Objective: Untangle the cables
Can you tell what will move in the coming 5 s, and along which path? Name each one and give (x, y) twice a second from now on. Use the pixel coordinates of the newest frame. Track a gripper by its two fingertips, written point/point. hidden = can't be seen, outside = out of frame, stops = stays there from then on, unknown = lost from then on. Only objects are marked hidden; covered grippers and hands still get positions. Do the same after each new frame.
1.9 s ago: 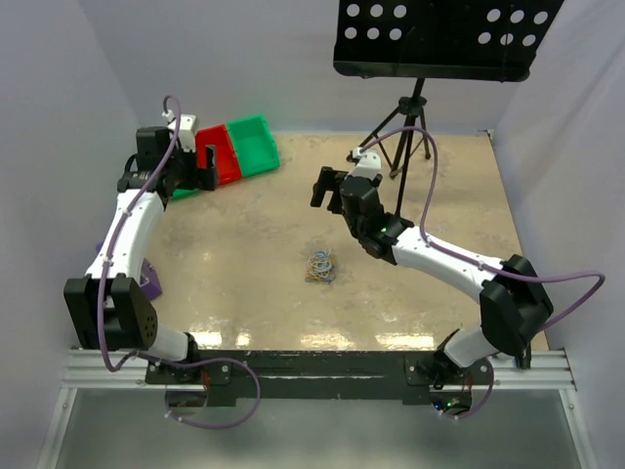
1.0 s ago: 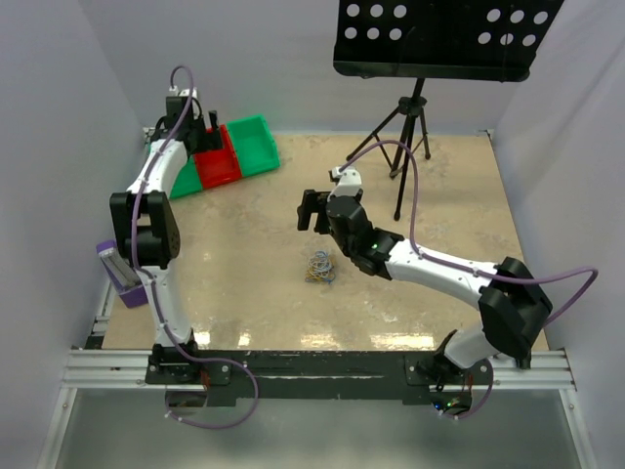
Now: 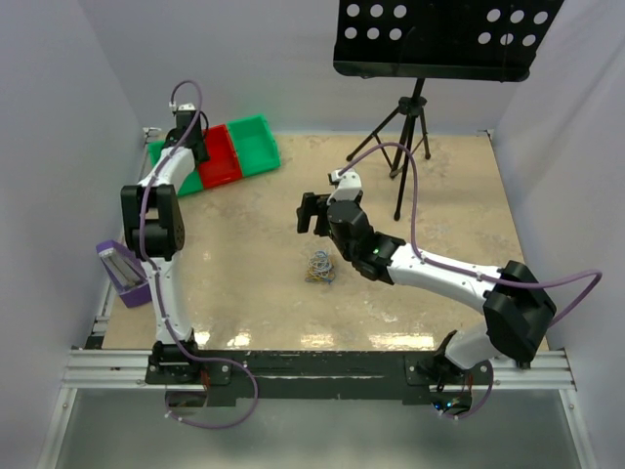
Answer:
green and red three-compartment tray: (218, 156) (229, 165) (266, 200) (271, 206) (280, 208) (305, 195) (308, 196) (305, 200) (300, 214) (307, 234) (309, 244)
blue cable: (320, 267) (320, 267) (320, 267) (320, 267) (320, 267) (320, 267) (320, 267) (320, 267) (320, 267) (316, 301) (314, 310)
yellow cable: (319, 270) (319, 270) (319, 270) (319, 270) (319, 270) (319, 270) (319, 270) (319, 270) (319, 270) (315, 303) (313, 312)
white cable: (320, 264) (320, 264) (320, 264) (320, 264) (320, 264) (320, 264) (320, 264) (320, 264) (320, 264) (315, 297) (313, 306)
white cable: (320, 265) (320, 265) (320, 265) (320, 265) (320, 265) (320, 265) (320, 265) (320, 265) (320, 265) (315, 299) (313, 308)
robot's left gripper: (190, 159)/(199, 157) (201, 167)/(208, 167) (241, 195)/(248, 197) (242, 205)/(258, 208) (249, 206)/(270, 214) (224, 191)/(245, 200) (232, 173)/(250, 180) (246, 183)/(249, 184) (237, 209)/(240, 210) (243, 227)/(248, 229) (240, 244)/(252, 253)
robot's right gripper: (299, 210)/(330, 206) (305, 207)/(337, 206) (322, 204)/(351, 206) (328, 209)/(352, 212) (342, 218)/(346, 219) (362, 213)/(367, 214) (366, 215)/(371, 215) (357, 217)/(374, 218) (361, 222)/(370, 223) (359, 232)/(380, 235) (357, 228)/(379, 231)

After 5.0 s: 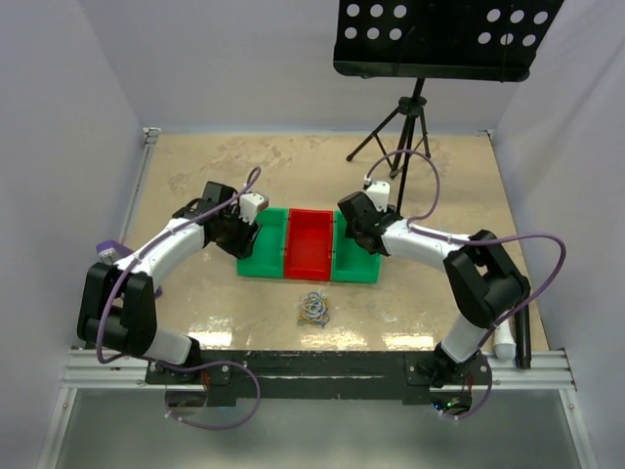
blue cable: (314, 310) (314, 310) (314, 310) (314, 310) (307, 310) (293, 310) (286, 310) (278, 309) (276, 310) (273, 312) (272, 314)
yellow cable: (313, 312) (313, 312) (313, 312) (313, 312) (306, 312) (293, 311) (286, 311) (278, 310) (276, 311) (273, 315) (272, 316)
white cable: (313, 306) (313, 306) (313, 306) (313, 306) (304, 307) (290, 307) (282, 307) (275, 306) (273, 307) stops
white cable: (313, 308) (313, 308) (313, 308) (313, 308) (305, 308) (291, 308) (284, 309) (277, 308) (275, 308) stops
robot's left gripper: (240, 245)/(252, 254) (236, 242)/(253, 256) (220, 214)/(240, 230) (238, 221)/(254, 252) (255, 247)/(267, 277) (266, 260)/(272, 292) (271, 260)/(271, 295) (272, 279)/(266, 298) (269, 294)/(269, 294) (261, 302)/(261, 302) (251, 301)/(251, 301)
robot's right gripper: (357, 228)/(379, 231) (354, 223)/(379, 226) (333, 218)/(363, 220) (319, 301)/(339, 298) (314, 302)/(315, 302) (297, 301)/(297, 301) (290, 302)/(290, 302) (281, 300)/(281, 300) (278, 298)/(278, 298) (276, 303)/(294, 295) (290, 314)/(306, 308)

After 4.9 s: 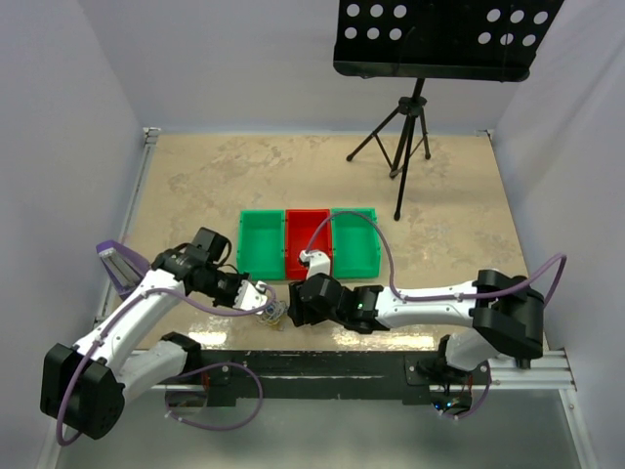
blue cable: (272, 314) (270, 313) (268, 312) (267, 312) (267, 314) (267, 315) (267, 315) (267, 315) (269, 313) (280, 304) (307, 285)
yellow cable: (272, 316) (269, 315) (266, 314) (265, 313) (263, 313) (261, 313) (261, 313) (261, 313) (262, 311) (268, 305) (275, 301)
white cable: (272, 312) (269, 311) (267, 310) (265, 310) (264, 311) (262, 311) (262, 311) (262, 311) (264, 309) (270, 303) (273, 299)
robot's left gripper: (253, 301)/(253, 301) (244, 299)/(244, 299) (244, 293)/(244, 293) (243, 297)/(243, 297) (244, 289)/(244, 289) (244, 288)/(244, 288) (244, 289)/(244, 289) (244, 290)/(244, 290) (243, 291)/(243, 291) (239, 287)/(239, 287) (232, 289)/(232, 289)
robot's right gripper: (289, 313)/(306, 307) (281, 312)/(297, 305) (275, 314)/(285, 307) (274, 313)/(276, 312) (292, 311)/(292, 311) (280, 314)/(292, 307) (278, 318)/(285, 313) (272, 318)/(277, 314) (273, 316)/(273, 315) (298, 299)/(298, 299) (344, 265)/(344, 265)

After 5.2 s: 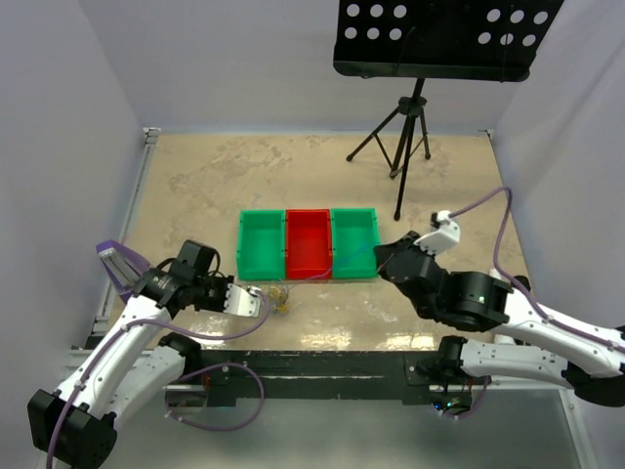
blue cable: (320, 276) (360, 246) (413, 227) (523, 200) (440, 182) (398, 164) (394, 164) (386, 162) (371, 169) (359, 176) hidden
yellow cable: (278, 299) (264, 296) (262, 297) (249, 293) (257, 293) (261, 300) stops
white cable: (270, 297) (253, 295) (249, 297) (243, 299) (256, 296) (261, 299) stops
white cable: (274, 297) (258, 295) (254, 297) (245, 299) (257, 296) (262, 299) stops
robot's left gripper: (226, 295)/(226, 295) (213, 303)/(213, 303) (211, 308)/(211, 308) (208, 312)/(208, 312) (244, 276)/(244, 276) (247, 282)/(247, 282) stops
robot's right gripper: (378, 247)/(378, 247) (443, 209)/(443, 209) (529, 172)/(529, 172) (577, 159)/(578, 159) (471, 140)/(471, 140) (414, 124)/(414, 124) (414, 112)/(414, 112) (402, 106)/(402, 106) (385, 111)/(385, 111) (372, 132)/(372, 132) (364, 150)/(364, 150)

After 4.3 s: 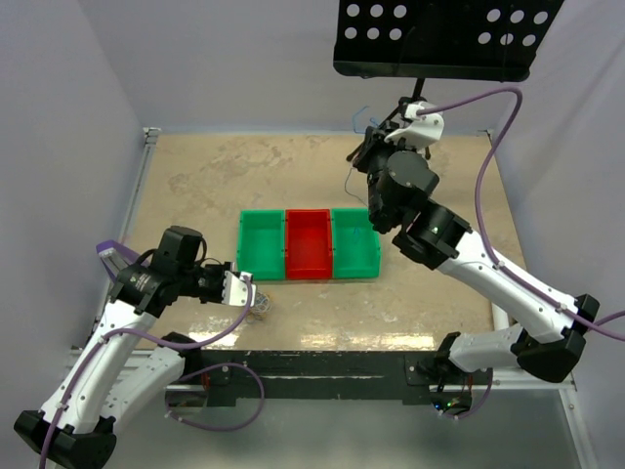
blue cable: (359, 176) hidden hidden hidden hidden hidden (355, 241) stops
yellow cable: (260, 304) (260, 304) (260, 304) (260, 304) (260, 304) (259, 304) (257, 305) (253, 306) (247, 302) stops
white cable: (260, 303) (260, 303) (260, 303) (260, 303) (260, 303) (260, 303) (259, 303) (255, 303) (245, 299) (239, 296) (238, 296)
white cable: (261, 303) (261, 303) (261, 303) (261, 303) (261, 303) (261, 303) (260, 303) (256, 303) (246, 300) (241, 297) (240, 297)
robot's left gripper: (243, 285)/(243, 285) (243, 285)/(243, 285) (243, 285)/(243, 285) (243, 285)/(243, 285) (243, 285)/(243, 285) (243, 285)/(243, 285) (247, 280)/(247, 280) (238, 280)/(238, 280) (221, 285)/(221, 285) (213, 288)/(213, 288) (214, 287)/(214, 287)
robot's right gripper: (372, 127)/(372, 127) (374, 136)/(374, 136) (352, 185)/(352, 185) (354, 214)/(354, 214) (350, 235)/(350, 235) (336, 223)/(360, 227) (301, 286)/(320, 276) (272, 317)/(288, 302) (257, 331)/(268, 319) (250, 320)/(261, 310) (277, 319)/(290, 299)

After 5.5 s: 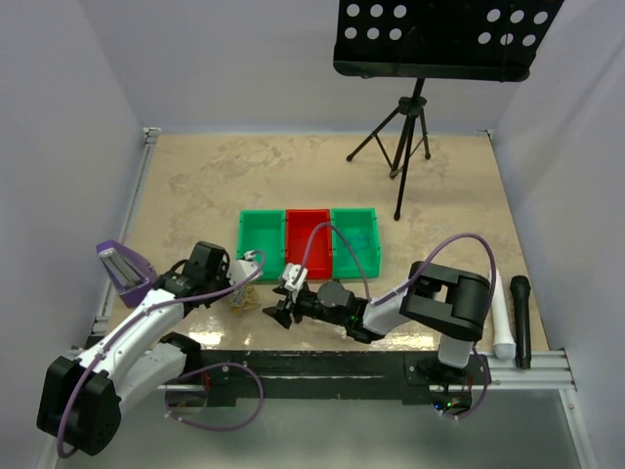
yellow cable: (244, 299) (244, 299) (244, 299) (244, 299) (257, 291) (285, 274) (304, 261) (323, 248) (343, 237) (366, 245) (361, 254)
white cable: (238, 296) (238, 296) (238, 296) (238, 296) (249, 290) (261, 280) (260, 270) (258, 261) (258, 250) (270, 232) (279, 213)
white cable: (240, 297) (240, 297) (240, 297) (240, 297) (253, 290) (282, 276) (296, 266) (311, 256) (329, 248) (367, 252) (363, 264)
robot's left gripper: (215, 288)/(215, 288) (215, 288)/(215, 288) (215, 290)/(215, 290) (215, 290)/(215, 290) (215, 290)/(215, 290) (214, 287)/(214, 287) (208, 290)/(208, 290) (203, 296)/(203, 296) (237, 239)/(237, 239) (238, 188)/(238, 188) (237, 185)/(237, 185)
robot's right gripper: (263, 310)/(272, 291) (259, 310)/(264, 297) (255, 304)/(259, 295) (254, 301)/(254, 301) (275, 289)/(275, 289) (317, 265)/(317, 265) (393, 205)/(393, 205) (450, 176)/(451, 176) (376, 209)/(376, 209) (372, 214)/(372, 214) (367, 219)/(367, 219)

